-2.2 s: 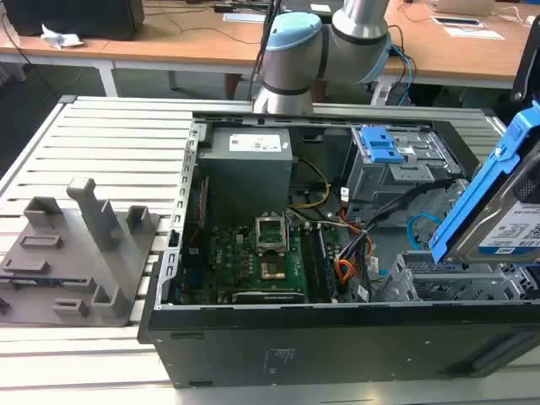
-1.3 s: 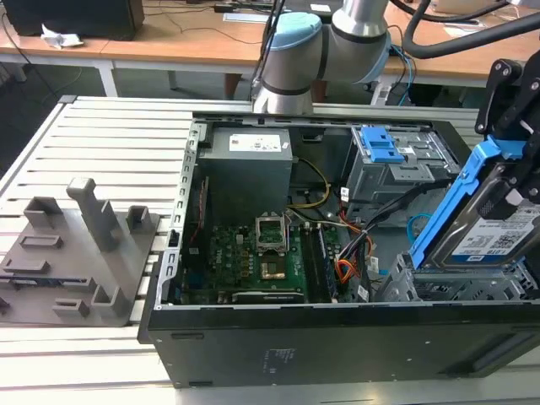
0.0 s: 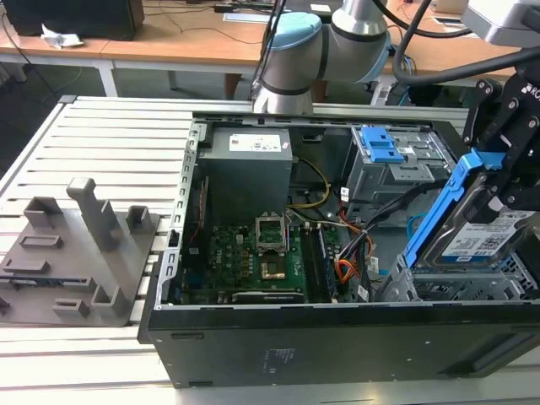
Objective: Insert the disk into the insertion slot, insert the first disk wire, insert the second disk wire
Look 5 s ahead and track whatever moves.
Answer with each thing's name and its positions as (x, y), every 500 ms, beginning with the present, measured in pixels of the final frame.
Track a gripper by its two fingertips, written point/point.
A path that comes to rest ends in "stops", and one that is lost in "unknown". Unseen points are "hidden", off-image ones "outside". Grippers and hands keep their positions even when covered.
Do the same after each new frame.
hard disk in blue caddy: (474, 214) (470, 221) (467, 227) (465, 231) (463, 236) (460, 240) (458, 243) (456, 247) (448, 267) (445, 275) (445, 275)
gripper: (459, 193)/(472, 213) (454, 201)/(466, 221) (451, 206)/(463, 226) (449, 210)/(460, 230) (446, 214)/(457, 234) (442, 219)/(453, 239) (441, 220)/(452, 240) (441, 221)/(452, 240) (441, 220)/(452, 241) (441, 222)/(451, 240) (446, 231)/(446, 231)

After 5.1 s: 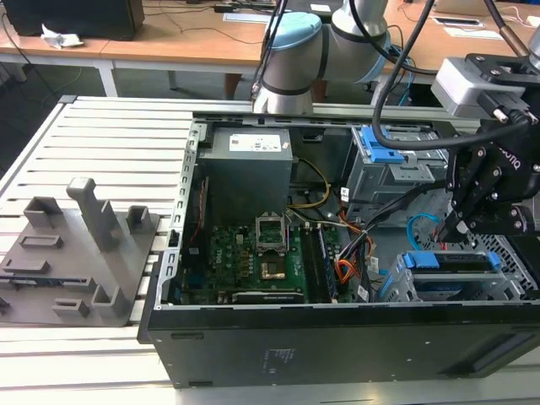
gripper: (446, 231)/(446, 231) (456, 230)/(456, 231) (465, 235)/(466, 236) (461, 241)/(461, 242) (461, 241)/(461, 242) (461, 241)/(461, 242) (457, 234)/(465, 249) (452, 226)/(463, 245) (456, 216)/(467, 234) (459, 207)/(469, 224) (451, 210)/(460, 226)

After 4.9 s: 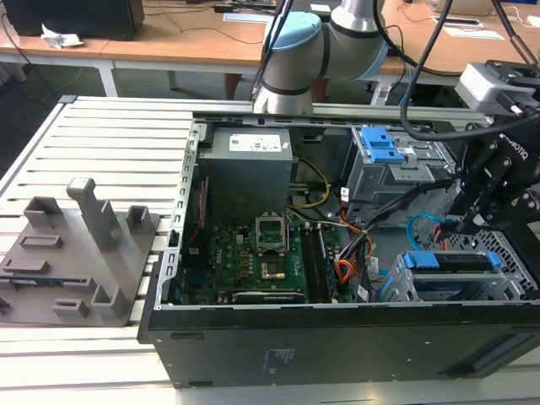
multicolored power wire with black connector: (445, 233) (445, 233) (446, 233) (449, 234) (451, 236) (456, 239) (462, 246) (461, 248) (460, 249) (458, 247) (457, 245)
gripper: (452, 208)/(461, 225) (450, 212)/(459, 228) (452, 217)/(456, 224) (453, 218)/(456, 223) (462, 218)/(466, 224) (470, 231)/(474, 237) (477, 241)/(480, 248) (474, 246)/(477, 253) (472, 246)/(476, 252) (469, 241)/(472, 247) (466, 239)/(469, 246)

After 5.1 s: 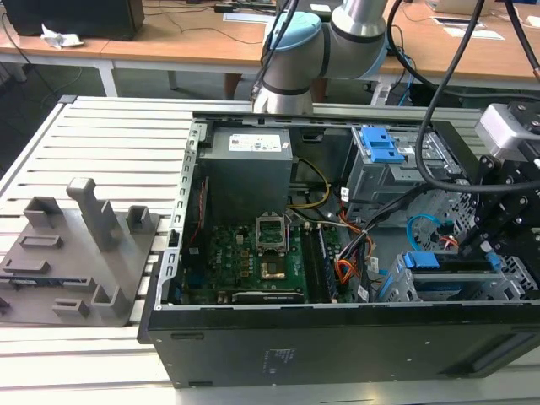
gripper: (466, 239)/(469, 246) (467, 240)/(470, 246) (467, 242)/(470, 248) (468, 243)/(471, 249) (467, 245)/(470, 252) (466, 245)/(470, 252) (468, 239)/(474, 250) (478, 227)/(484, 238) (482, 230)/(482, 230) (478, 229)/(479, 230) (454, 231)/(454, 231)

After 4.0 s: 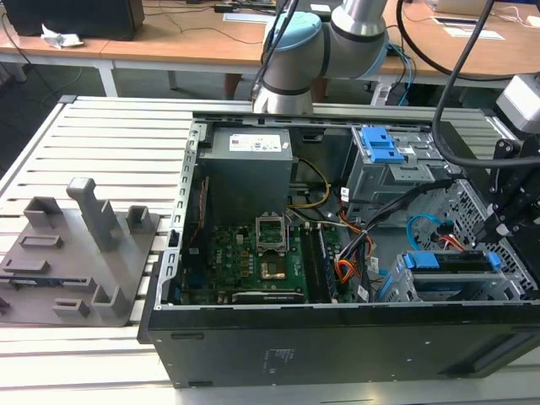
gripper: (482, 230)/(482, 230) (478, 229)/(479, 230) (454, 231)/(454, 231) (438, 231)/(438, 232) (437, 232)/(437, 232) (437, 232)/(437, 232) (435, 229)/(438, 235) (433, 225)/(440, 240) (432, 225)/(441, 240) (435, 221)/(444, 236) (429, 210)/(437, 224)

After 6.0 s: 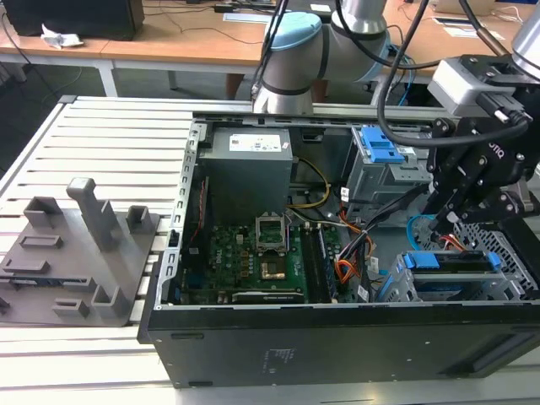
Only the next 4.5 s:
blue SATA data cable: (424, 228) (424, 228) (424, 228) (424, 229) (426, 233) (427, 237) stops
gripper: (426, 208)/(436, 222) (435, 211)/(445, 225) (436, 217)/(445, 230) (436, 218)/(444, 230) (439, 222)/(442, 226) (448, 240)/(452, 245) (448, 248)/(451, 252) stops

